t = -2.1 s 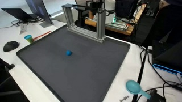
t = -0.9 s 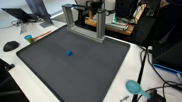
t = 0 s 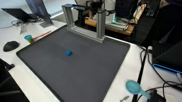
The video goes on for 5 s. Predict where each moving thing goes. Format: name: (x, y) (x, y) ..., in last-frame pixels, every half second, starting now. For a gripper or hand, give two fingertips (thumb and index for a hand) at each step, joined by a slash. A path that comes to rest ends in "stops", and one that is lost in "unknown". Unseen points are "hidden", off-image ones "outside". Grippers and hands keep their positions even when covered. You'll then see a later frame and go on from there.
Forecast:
wooden hand roller: (91, 20) (91, 20) (91, 20) (91, 20) (91, 20) (91, 20) (91, 20) (90, 20) (88, 20) (86, 20) (80, 25)
human hand: (162, 3)/(160, 8) (162, 3)/(160, 8) (162, 3)/(160, 8) (161, 3)/(160, 8) (161, 3)/(160, 8) (161, 3)/(160, 8) (161, 3)/(160, 8) (161, 3)/(159, 8) (161, 4)/(159, 9) (160, 5)/(159, 10) (167, 8)/(165, 15)
gripper: outside outside outside/(95, 2) (85, 2)/(94, 4) (85, 4)/(95, 6) (86, 4)/(95, 7) (87, 6)/(93, 8) (88, 6)/(92, 7) (86, 6)/(91, 7) (82, 5)/(87, 6) (75, 7)/(80, 9)

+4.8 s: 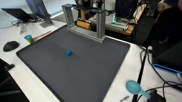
wooden hand roller: (84, 21) (75, 31) (73, 34) (71, 38) (70, 43) (68, 45) (68, 47) (68, 47) (67, 48) (67, 48) (66, 49)
human hand: (161, 6)/(160, 11) (173, 10)/(172, 21) (158, 5)/(158, 10) (158, 4)/(158, 10) (159, 4)/(158, 9) (159, 4)/(158, 9) (159, 4)/(159, 9) (165, 3)/(165, 8) (171, 1)/(171, 6) (175, 1)/(176, 5) (172, 1)/(174, 5)
gripper: (79, 5)/(84, 6) (71, 15)/(75, 17) (68, 18)/(73, 20) (67, 23)/(71, 25) (66, 29)/(70, 32) (66, 31)/(69, 34) (65, 33)/(69, 36) (66, 34)/(69, 37) (65, 34)/(68, 37) (64, 35)/(67, 38) (63, 36)/(66, 39)

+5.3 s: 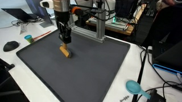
human hand: (171, 1)/(172, 5) (162, 3)/(162, 8) (160, 3)/(158, 9) (160, 3)/(158, 9) (165, 2)/(165, 7) (172, 0)/(173, 4) (170, 1)/(172, 6) (169, 1)/(171, 7) (169, 2)/(168, 8) (170, 2)/(164, 11) (168, 4)/(162, 12)
gripper: (63, 37)/(66, 40) (62, 37)/(66, 40) (59, 35)/(63, 38) (61, 33)/(64, 37) (63, 35)/(66, 38) (63, 35)/(66, 38) stops

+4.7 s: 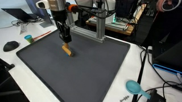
wooden hand roller: (67, 49) (67, 49) (67, 49) (67, 50) (67, 50) (68, 50) (68, 50) (69, 50) (69, 49) (68, 47) (67, 44)
human hand: (169, 3)/(163, 12) (168, 4)/(161, 13) (170, 3)/(164, 12) (168, 5)/(163, 14) (167, 6)/(161, 15) (169, 5)/(164, 13) (170, 3)/(165, 12) (171, 1)/(165, 10) (161, 3)/(159, 9) (159, 4)/(157, 9) (157, 4)/(156, 10)
gripper: (63, 36)/(66, 39) (63, 36)/(66, 39) (63, 36)/(66, 39) (63, 37)/(67, 40) (63, 37)/(66, 40) (63, 37)/(67, 40) (63, 38)/(66, 41) (64, 37)/(68, 40) (64, 37)/(68, 39) (63, 35)/(67, 37) (61, 30)/(66, 31)

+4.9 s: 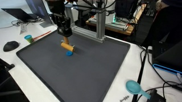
wooden hand roller: (67, 45) (66, 41) (66, 41) (67, 42) (69, 45) (69, 47) (69, 48) stops
human hand: (158, 4)/(157, 9) (155, 6)/(154, 11) (153, 6)/(152, 11) (156, 5)/(154, 10) (158, 4)/(157, 10) (161, 3)/(161, 8) (166, 0)/(168, 4) (168, 1)/(165, 7) (169, 3)/(163, 11) (166, 6)/(161, 14) (165, 7)/(159, 15)
gripper: (62, 31)/(67, 33) (58, 25)/(65, 26) (60, 27)/(67, 27) (60, 28)/(68, 28) (63, 34)/(70, 32) (64, 37)/(71, 35) (63, 38)/(69, 37) (63, 39)/(69, 37) stops

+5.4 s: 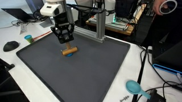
human hand: (166, 7)/(160, 15) (165, 7)/(159, 15) (163, 7)/(157, 15) (162, 7)/(156, 15) (162, 8)/(156, 16) (161, 8)/(155, 16) (160, 8)/(154, 16) (160, 8)/(154, 16) (161, 8)/(155, 16) (167, 7)/(162, 15) (173, 5)/(169, 15)

